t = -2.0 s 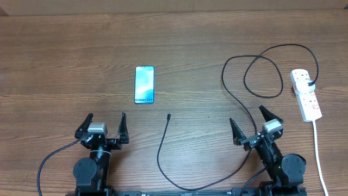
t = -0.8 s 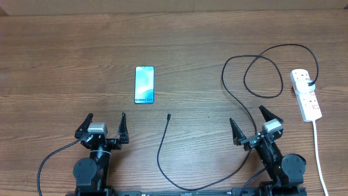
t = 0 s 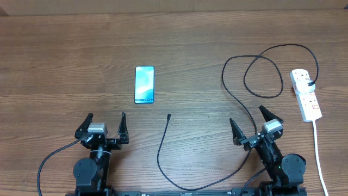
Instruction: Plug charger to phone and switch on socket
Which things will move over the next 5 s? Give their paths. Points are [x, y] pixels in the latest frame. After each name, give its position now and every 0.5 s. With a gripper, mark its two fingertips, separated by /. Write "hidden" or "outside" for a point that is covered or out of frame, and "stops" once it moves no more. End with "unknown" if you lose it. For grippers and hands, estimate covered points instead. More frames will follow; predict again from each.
robot's left gripper: [93, 115]/[122, 115] [93, 115]/[122, 115] [93, 116]/[122, 116] [83, 110]/[115, 109] [88, 83]/[119, 76] [124, 82]/[125, 82] [126, 93]/[149, 86] [131, 83]/[155, 80] [131, 83]/[155, 81] [131, 82]/[156, 79] [132, 89]/[154, 87]

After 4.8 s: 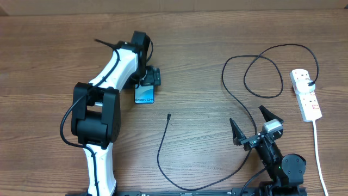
Galaxy smartphone with blue screen: [145, 85] [143, 88] [143, 92] [142, 93] [142, 93] [142, 93] [143, 93] [143, 93] [143, 93] [144, 93] [155, 90]
robot's left gripper: [133, 87]/[156, 85] [133, 91]/[152, 89] [130, 100]/[154, 95] [131, 99]/[154, 94] [132, 99]/[154, 94] [132, 99]/[154, 94] [131, 99]/[155, 94] [132, 99]/[154, 94] [135, 98]/[151, 95] [136, 99]/[151, 95] [148, 93]/[163, 89]

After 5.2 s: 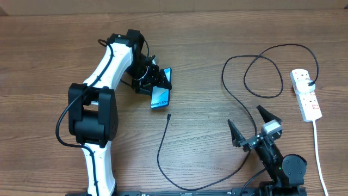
Galaxy smartphone with blue screen: [162, 88] [160, 84] [161, 84] [162, 83] [161, 82] [155, 86] [148, 91] [148, 91] [148, 92] [148, 94] [147, 96]
robot's left gripper: [153, 93]/[167, 88] [154, 90]/[167, 84] [154, 89]/[167, 84] [155, 88]/[167, 83] [154, 87]/[167, 82] [154, 86]/[166, 81] [149, 86]/[164, 81] [138, 83]/[161, 81] [137, 83]/[161, 85] [143, 89]/[157, 90] [142, 91]/[164, 92]
robot's right gripper: [230, 120]/[257, 107] [220, 133]/[237, 116] [221, 86]/[239, 84] [180, 84]/[194, 87] [156, 87]/[168, 91] [156, 89]/[161, 91] [164, 90]/[165, 90] [166, 92]/[187, 99] [168, 96]/[190, 103] [164, 96]/[186, 102] [159, 99]/[180, 103]

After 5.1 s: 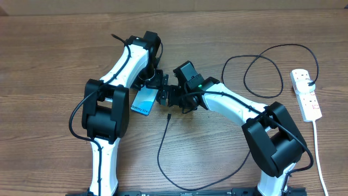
Galaxy smartphone with blue screen: [147, 97] [146, 91] [145, 88] [144, 88] [143, 89] [143, 91] [144, 94] [146, 99] [149, 101] [152, 102] [155, 99]
robot's left gripper: [140, 89]/[162, 91] [135, 80]/[158, 85] [135, 73]/[157, 80] [135, 75]/[157, 82] [137, 81]/[157, 85] [138, 82]/[155, 85] [138, 84]/[153, 86] [142, 93]/[157, 94] [148, 96]/[163, 94] [146, 96]/[163, 93] [151, 96]/[167, 91]
robot's right gripper: [159, 99]/[180, 103] [159, 100]/[181, 104] [159, 100]/[181, 104] [159, 100]/[181, 104] [159, 100]/[181, 104] [159, 100]/[181, 104] [155, 100]/[176, 104] [151, 99]/[172, 102] [142, 102]/[161, 104] [152, 105]/[153, 105] [157, 103]/[157, 103]

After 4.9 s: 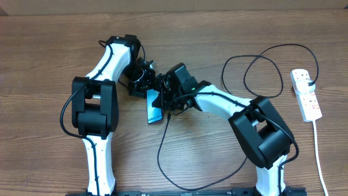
Galaxy smartphone with blue screen: [154, 103] [159, 82] [159, 72] [162, 72] [154, 84] [152, 86] [152, 88] [148, 87] [143, 84] [137, 81] [135, 80]
robot's left gripper: [147, 97]/[165, 93] [163, 72]/[166, 66] [169, 64]/[169, 62] [172, 63]/[172, 62] [163, 79]/[163, 79] [160, 82]/[160, 82] [160, 84]/[160, 84] [160, 85]/[160, 84] [150, 75]/[150, 75] [141, 74]/[141, 74] [141, 75]/[141, 75]
robot's right gripper: [155, 104]/[155, 104] [163, 82]/[163, 82] [159, 77]/[159, 77] [151, 75]/[162, 83] [169, 89]/[187, 101] [167, 109]/[190, 115] [167, 111]/[189, 118] [173, 112]/[189, 117] [172, 111]/[187, 116] [166, 122]/[177, 124] [172, 117]/[177, 118]

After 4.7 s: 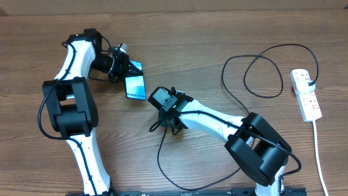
Galaxy smartphone with blue screen: [135, 80] [135, 80] [134, 81] [135, 77] [135, 72] [134, 70] [135, 69] [137, 70] stops
black charger cable plug: hidden hidden hidden hidden [159, 114] [144, 114] [141, 105] [142, 102] [142, 98] [142, 96] [141, 95]
robot's left gripper: [141, 75]/[141, 75] [141, 75]/[141, 75] [141, 75]/[141, 75] [140, 75]/[140, 75] [142, 59]/[142, 59] [142, 59]/[142, 59] [142, 58]/[142, 58] [147, 59]/[147, 59] stops
robot's right gripper: [168, 120]/[173, 121] [175, 115]/[179, 116] [174, 116]/[176, 117] [171, 116]/[171, 116] [159, 110]/[159, 110] [144, 118]/[144, 118] [143, 109]/[143, 109] [142, 103]/[142, 103] [142, 101]/[142, 101] [144, 99]/[144, 99] [143, 98]/[143, 98]

